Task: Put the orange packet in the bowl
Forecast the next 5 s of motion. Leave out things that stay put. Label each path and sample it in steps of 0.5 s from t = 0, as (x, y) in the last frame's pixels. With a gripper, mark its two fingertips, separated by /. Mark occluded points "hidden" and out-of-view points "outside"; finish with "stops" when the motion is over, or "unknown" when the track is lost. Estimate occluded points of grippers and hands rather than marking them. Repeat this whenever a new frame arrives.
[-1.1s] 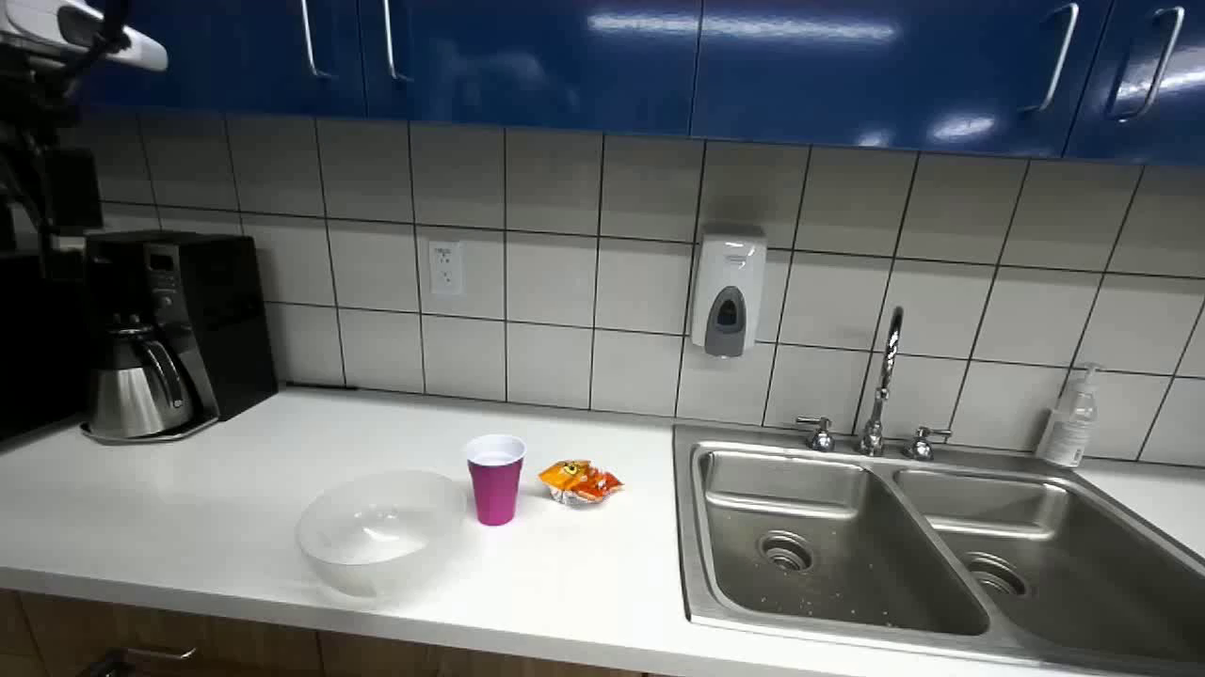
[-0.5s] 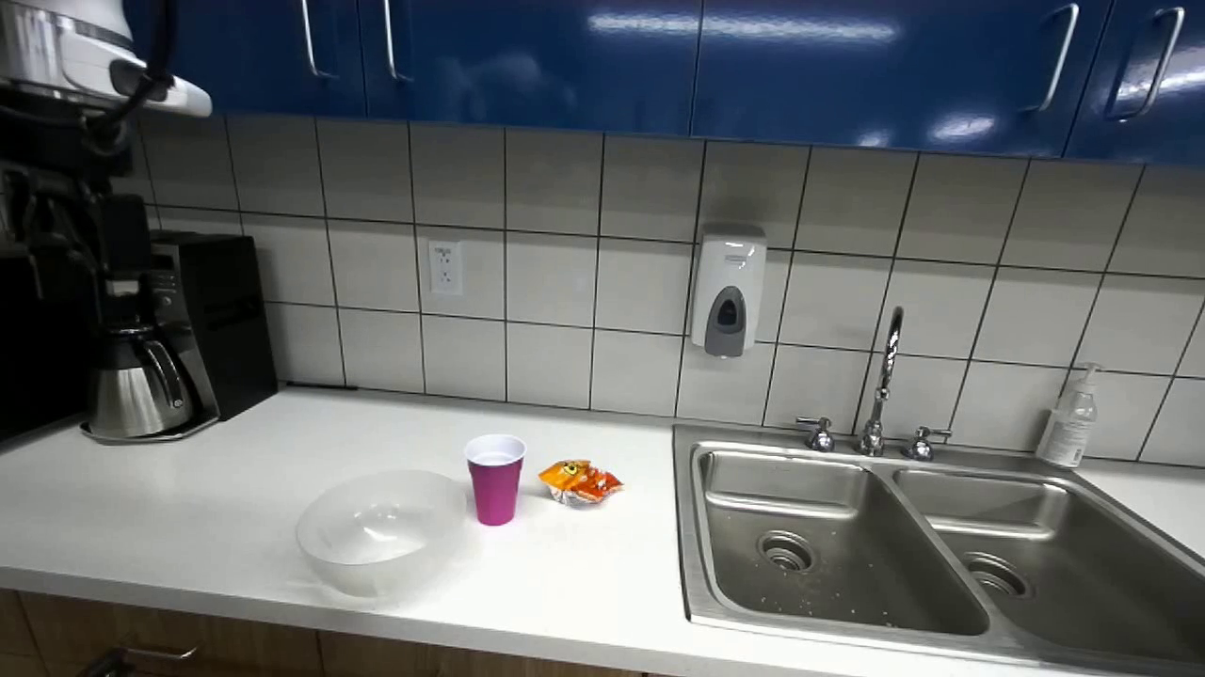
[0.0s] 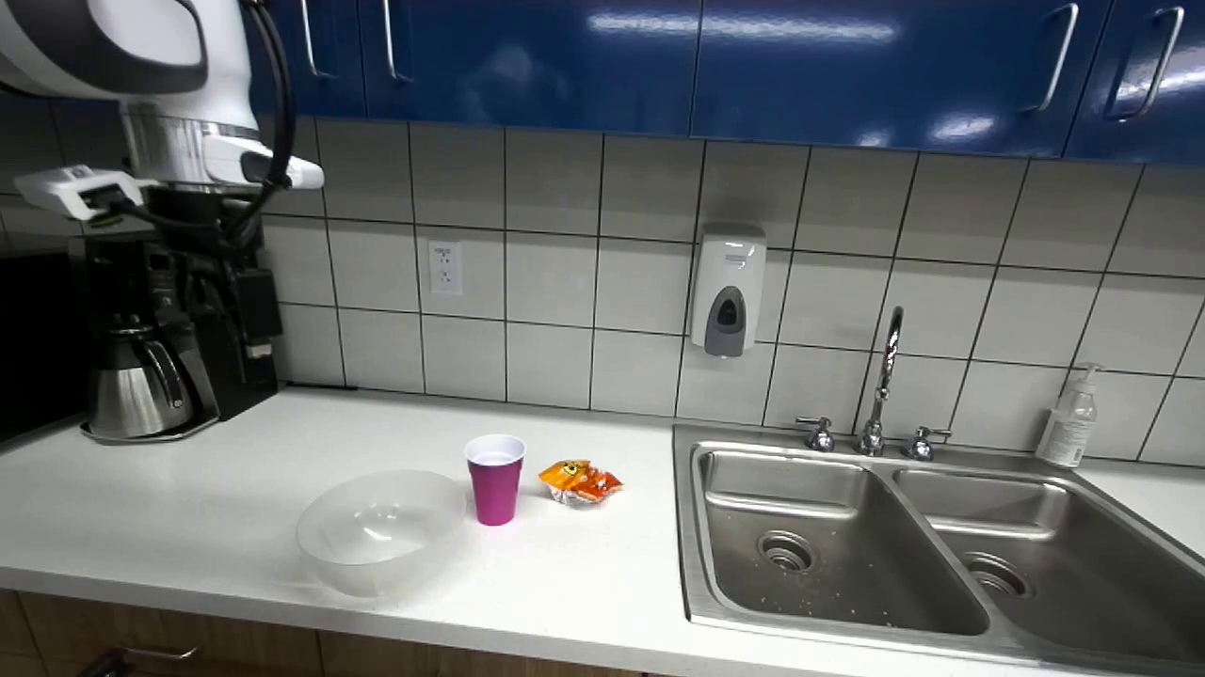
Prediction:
orange snack packet: (580, 483) (580, 483) (580, 483) (580, 483) (580, 483) (580, 483) (580, 483) (580, 483) (580, 485) (570, 449) (550, 407)
gripper: (262, 378)/(216, 359) (386, 417)/(353, 396) (495, 431)/(467, 410) (546, 435)/(522, 415) (572, 454)/(552, 433) (584, 467)/(567, 444) (589, 477)/(573, 455) (586, 478)/(578, 465) (582, 475)/(582, 474) (583, 455)/(583, 455) (557, 392)/(557, 392)

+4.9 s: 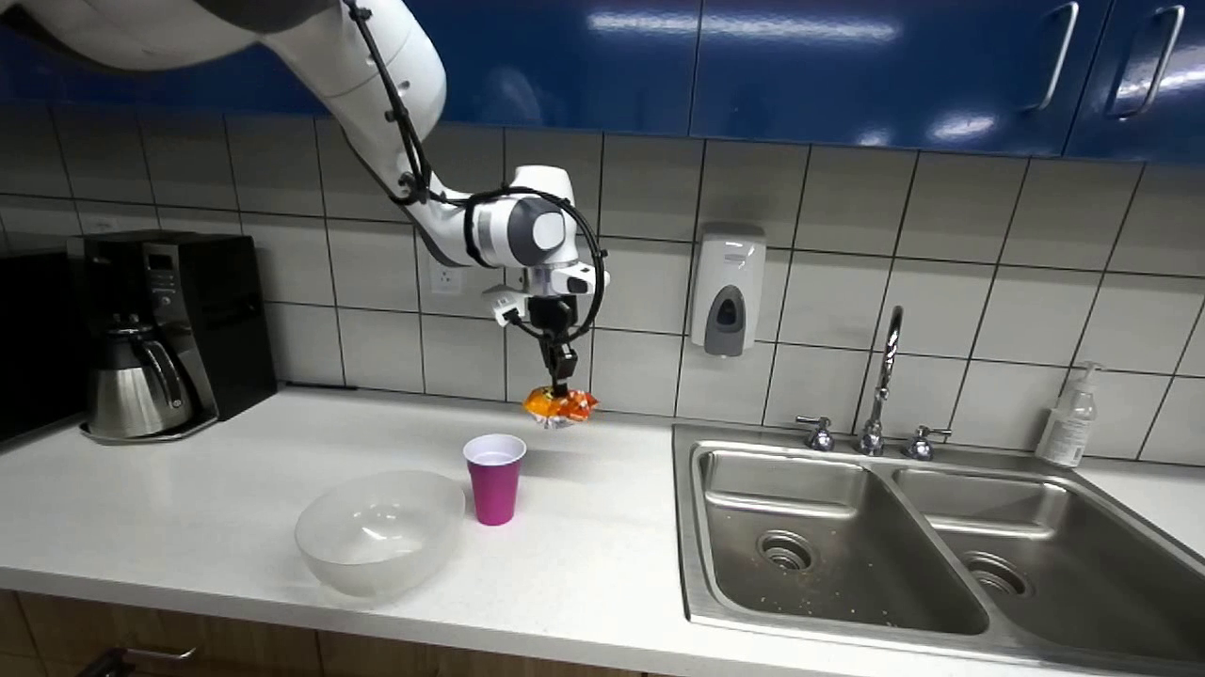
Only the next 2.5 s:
orange snack packet: (559, 406) (492, 414) (425, 421) (394, 465) (381, 502) (377, 537)
gripper: (562, 398)/(562, 398) (513, 382)/(513, 382) (429, 406)/(429, 406) (393, 448)/(392, 448) (390, 476)/(390, 476) (396, 489)/(379, 479)

